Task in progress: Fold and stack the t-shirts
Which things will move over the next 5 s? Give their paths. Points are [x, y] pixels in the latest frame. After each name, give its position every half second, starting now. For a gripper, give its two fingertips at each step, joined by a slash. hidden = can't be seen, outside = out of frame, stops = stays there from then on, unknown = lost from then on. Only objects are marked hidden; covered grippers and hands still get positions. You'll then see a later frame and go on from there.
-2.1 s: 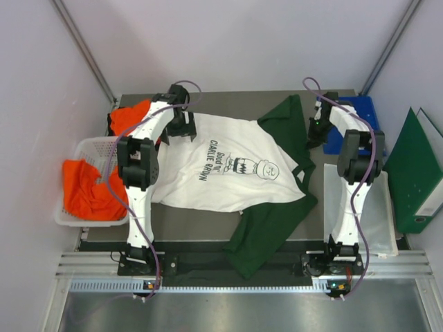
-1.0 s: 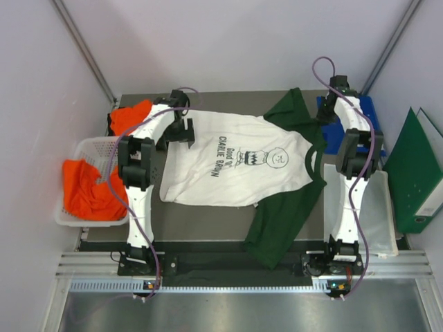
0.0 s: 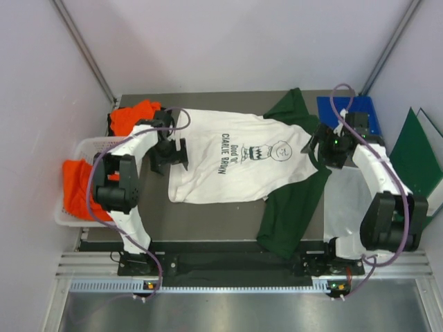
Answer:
white and green printed t-shirt: [254, 163] [254, 163] [254, 163] [254, 163] [254, 163] [254, 162] [251, 163] [244, 167] [243, 161] [246, 154] [246, 152]
robot's left gripper: [165, 174]/[187, 169] [166, 195]/[187, 187] [167, 202]/[187, 194] [171, 197]/[187, 191] [181, 190]/[181, 190] [180, 186]/[180, 186] [175, 190]/[175, 190] [166, 202]/[166, 202] [168, 186]/[168, 186] [177, 181]/[177, 181] [180, 174]/[180, 174]
robot's right gripper: [303, 151]/[322, 162] [297, 204]/[310, 215] [296, 231]/[311, 242] [296, 237]/[309, 246] [281, 246]/[294, 254] [282, 247]/[282, 247] [290, 241]/[290, 241] [298, 236]/[298, 236] [297, 197]/[297, 197] [305, 164]/[305, 164] [301, 146]/[301, 146]

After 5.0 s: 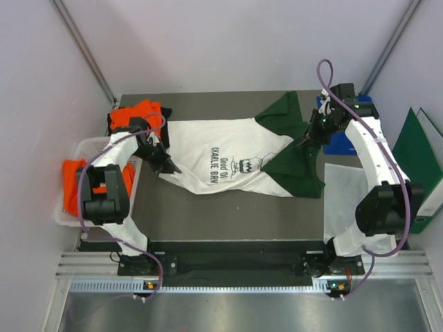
robot's left gripper: [180, 173]/[180, 173] [181, 169]/[181, 169] [172, 170]/[183, 152] [170, 154]/[182, 138] [171, 152]/[183, 136] [171, 152]/[183, 136] [170, 152]/[183, 137] [171, 153]/[184, 139] [179, 154]/[196, 146] [162, 149]/[182, 141] [174, 164]/[189, 158]
robot's right gripper: [300, 145]/[300, 145] [297, 137]/[297, 137] [295, 123]/[295, 123] [289, 110]/[302, 124] [293, 143]/[297, 147] [291, 146]/[295, 150] [290, 132]/[290, 133] [268, 95]/[277, 109] [278, 104]/[291, 116] [279, 111]/[292, 123] [277, 116]/[290, 129]

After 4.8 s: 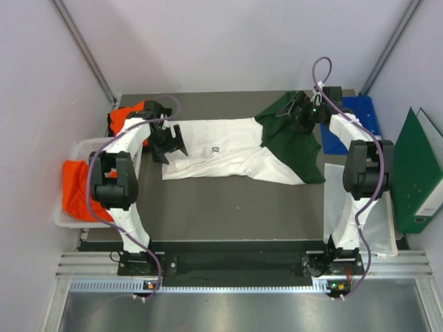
white and green printed t-shirt: [246, 145] [246, 145] [246, 145] [246, 145] [246, 145] [246, 145] [246, 145] [246, 145] [246, 145] [245, 145] [244, 157]
white laundry basket: [98, 183] [98, 183] [98, 183] [97, 185] [97, 190] stops
crumpled orange t-shirt: [95, 193] [95, 193] [95, 193] [95, 194] [94, 199] stops
robot's left gripper: [170, 163]/[187, 155] [179, 164]/[185, 162] [173, 148]/[173, 148] [158, 152]/[177, 142] [162, 161]/[179, 154] [176, 162]/[177, 161] [175, 163]/[175, 163] [162, 166]/[178, 162] [173, 162]/[173, 162] [169, 161]/[169, 161] [165, 172]/[165, 172]
robot's right gripper: [278, 115]/[290, 127] [277, 116]/[290, 128] [282, 116]/[295, 129] [291, 136]/[308, 149] [292, 144]/[310, 156] [300, 154]/[320, 166] [301, 172]/[314, 178] [304, 177]/[304, 177] [303, 177]/[304, 177] [307, 173]/[307, 173] [314, 185]/[314, 185]

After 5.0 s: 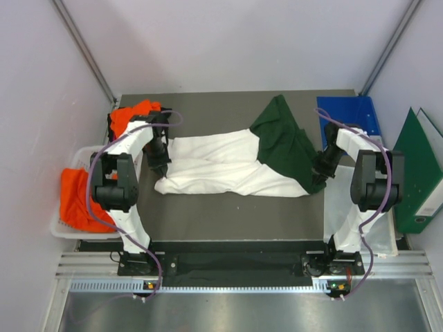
white and green printed t-shirt: [244, 158] [243, 164] [243, 164] [243, 164] [243, 164] [242, 163] [241, 158] [239, 158] [239, 163] [239, 167] [239, 170]
robot's left gripper: [164, 177]/[164, 177] [154, 193]/[177, 189] [157, 147]/[179, 142] [164, 150]/[184, 144] [174, 151]/[175, 151] [174, 148]/[174, 148] [171, 136]/[171, 136] [170, 135]/[170, 135] [168, 140]/[168, 140] [165, 143]/[165, 143] [158, 166]/[161, 165]
robot's right gripper: [314, 186]/[314, 186] [315, 178]/[320, 181] [305, 116]/[326, 126] [276, 108]/[290, 116] [270, 112]/[279, 118] [263, 121]/[263, 121] [267, 110]/[267, 110] [272, 91]/[272, 91] [286, 130]/[286, 130] [279, 176]/[279, 176] [275, 188]/[276, 188]

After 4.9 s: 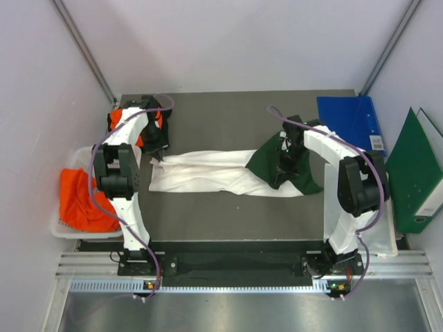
white and green printed t-shirt: [239, 170] [239, 171] [239, 171] [239, 171] [239, 171] [239, 170] [238, 172] [237, 172] [237, 172] [236, 172] [235, 161]
robot's left gripper: [161, 161]/[161, 161] [146, 164]/[168, 159] [150, 148]/[172, 143] [159, 148]/[180, 145] [161, 150]/[183, 146] [162, 150]/[183, 147] [163, 151]/[184, 148] [170, 148]/[191, 147] [182, 152]/[202, 153] [187, 153]/[196, 154] [185, 161]/[196, 161]
robot's right gripper: [276, 185]/[276, 185] [261, 156]/[283, 160] [283, 148]/[305, 153] [290, 163]/[304, 166] [292, 163]/[292, 163] [295, 158]/[295, 158] [299, 187]/[300, 187] [300, 172]/[323, 182] [302, 182]/[324, 194] [306, 183]/[306, 183] [299, 142]/[299, 142]

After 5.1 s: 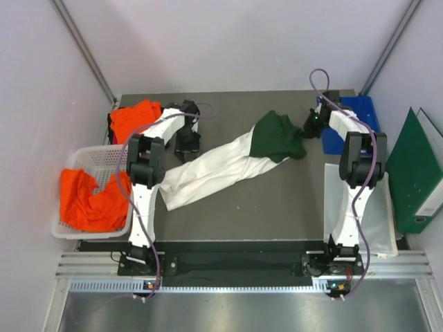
white and green printed t-shirt: [235, 159] [241, 159] [245, 160] [245, 160] [245, 161] [250, 164] [258, 167] stops
robot's left gripper: [185, 163]/[196, 164] [197, 196]/[213, 192] [180, 176]/[202, 175] [187, 199]/[206, 194] [190, 205]/[204, 202] [193, 202]/[207, 199] [213, 208]/[225, 207] [224, 231]/[232, 231] [227, 229]/[227, 229] [222, 231]/[222, 231] [211, 226]/[233, 226]
robot's right gripper: [298, 137]/[298, 137] [278, 102]/[281, 103] [289, 104]/[309, 112] [252, 191]/[265, 199] [222, 212]/[233, 218] [243, 225]/[243, 225] [270, 225]/[270, 225] [268, 226]/[268, 226] [270, 226]/[270, 226] [274, 228]/[274, 228] [270, 225]/[285, 229]

